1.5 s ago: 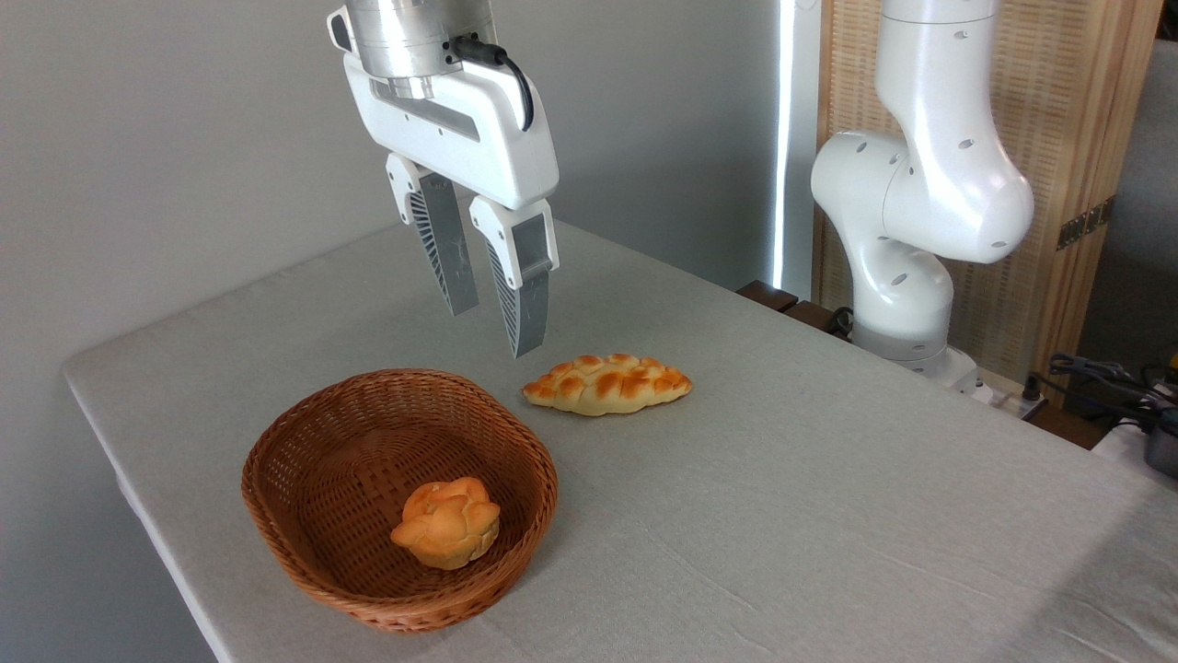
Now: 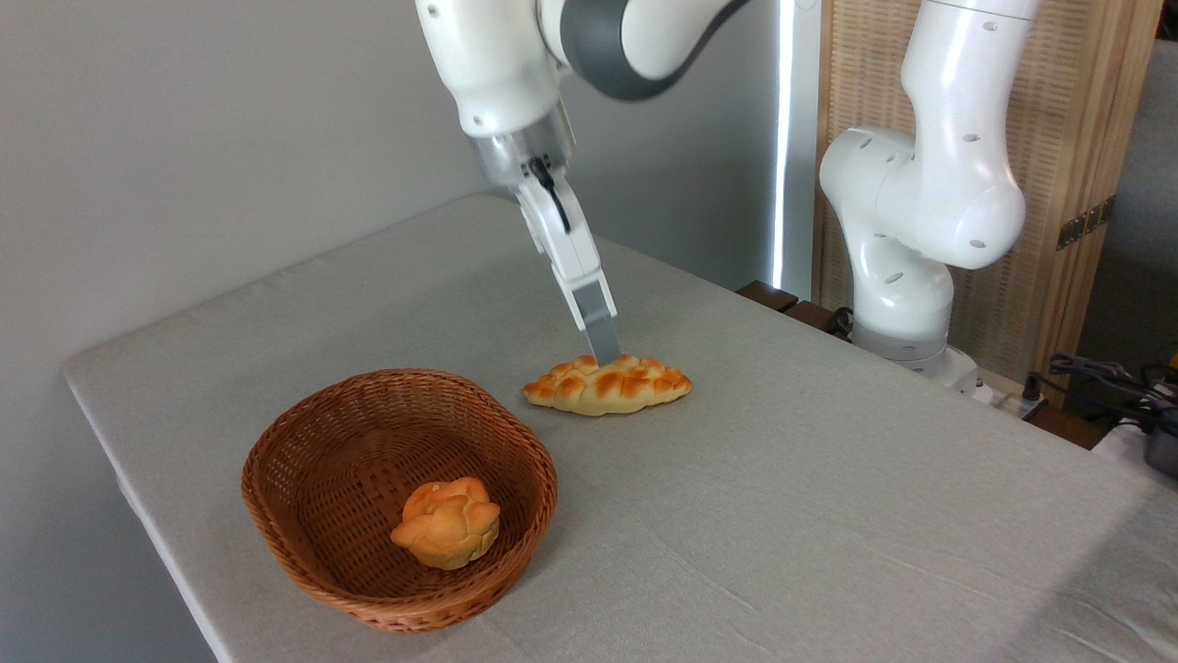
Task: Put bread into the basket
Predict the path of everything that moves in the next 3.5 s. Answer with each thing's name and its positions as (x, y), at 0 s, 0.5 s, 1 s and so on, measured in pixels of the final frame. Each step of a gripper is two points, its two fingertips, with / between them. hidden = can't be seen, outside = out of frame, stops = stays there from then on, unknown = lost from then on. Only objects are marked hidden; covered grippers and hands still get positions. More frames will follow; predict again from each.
long braided bread loaf: (607, 385) (607, 384) (607, 385) (572, 347) (443, 341) (383, 397) (388, 455) (391, 475)
white gripper with gray fingers: (609, 363)/(600, 328) (620, 397)/(609, 363) (620, 402)/(617, 389) (585, 354)/(584, 344) (468, 341)/(452, 327) (415, 400)/(392, 381) (419, 423)/(382, 384) (445, 389)/(397, 340)

